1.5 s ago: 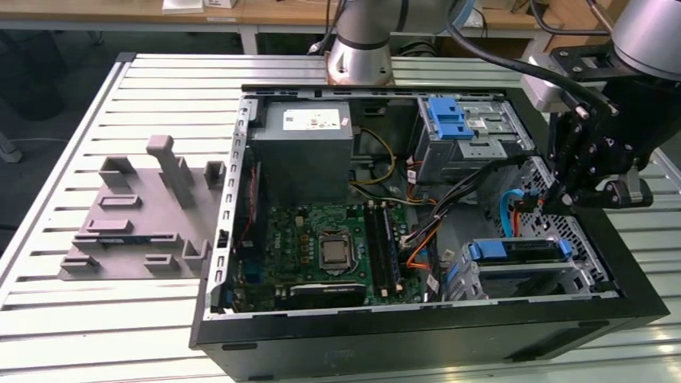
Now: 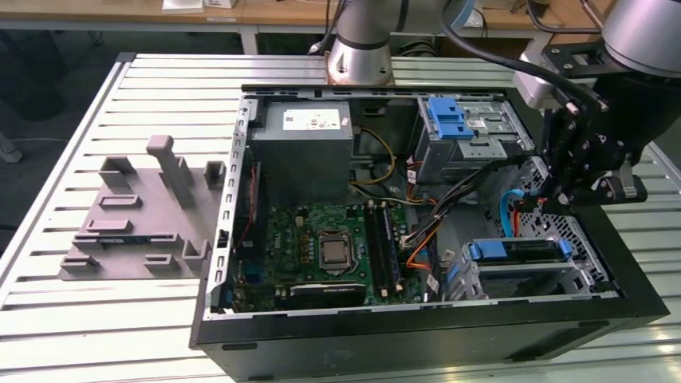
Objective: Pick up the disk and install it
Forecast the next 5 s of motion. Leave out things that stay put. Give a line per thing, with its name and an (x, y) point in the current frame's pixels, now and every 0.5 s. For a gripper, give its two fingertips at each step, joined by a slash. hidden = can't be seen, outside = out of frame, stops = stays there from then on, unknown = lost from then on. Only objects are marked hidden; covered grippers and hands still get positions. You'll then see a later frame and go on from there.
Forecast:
black robot gripper: (538, 205)/(542, 211) (537, 207)/(540, 212) (536, 207)/(539, 212) (535, 206)/(538, 212) (535, 208)/(538, 213) (534, 209)/(538, 214) (534, 210)/(537, 216) (534, 213)/(537, 219) (534, 216)/(537, 222) (533, 220)/(537, 225) (533, 223)/(536, 228)

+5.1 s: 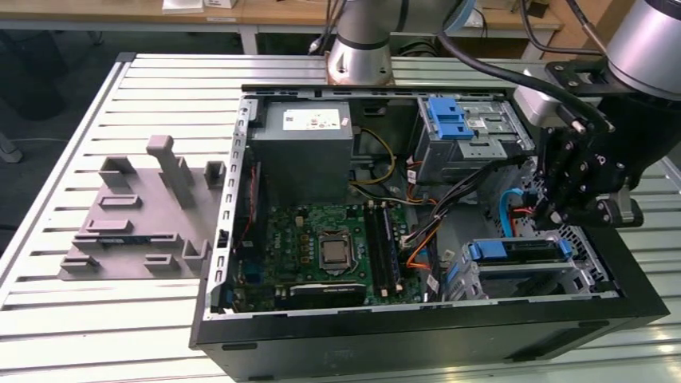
black robot gripper: (533, 223)/(536, 229) (531, 227)/(534, 232) (530, 230)/(533, 235) (530, 231)/(533, 237) (529, 235)/(532, 240) (528, 237)/(531, 242) stops

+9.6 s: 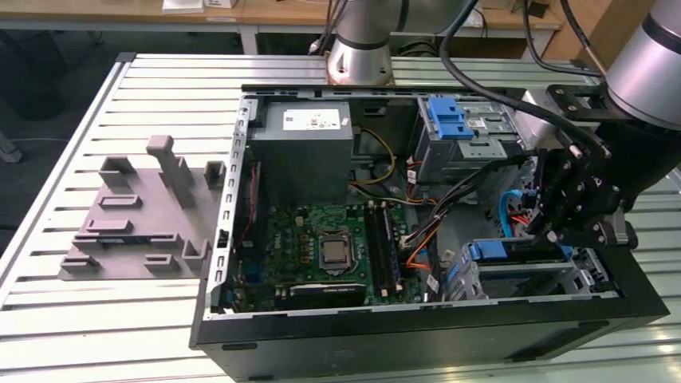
black robot gripper: (530, 243)/(533, 248) (531, 241)/(534, 246) (532, 239)/(535, 244) (533, 237)/(536, 242) (533, 236)/(536, 242) (533, 236)/(536, 242) (532, 234)/(535, 240) (530, 232)/(533, 238) (526, 230)/(530, 236) (522, 228)/(525, 234) (521, 224)/(524, 229)

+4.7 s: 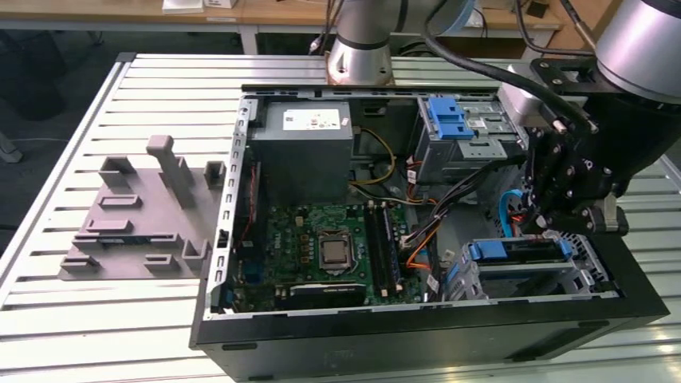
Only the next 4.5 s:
black robot gripper: (520, 228)/(524, 233) (522, 221)/(525, 226) (524, 214)/(527, 219) (522, 209)/(525, 214) (521, 204)/(524, 210) (519, 199)/(522, 205) (517, 195)/(521, 200) stops

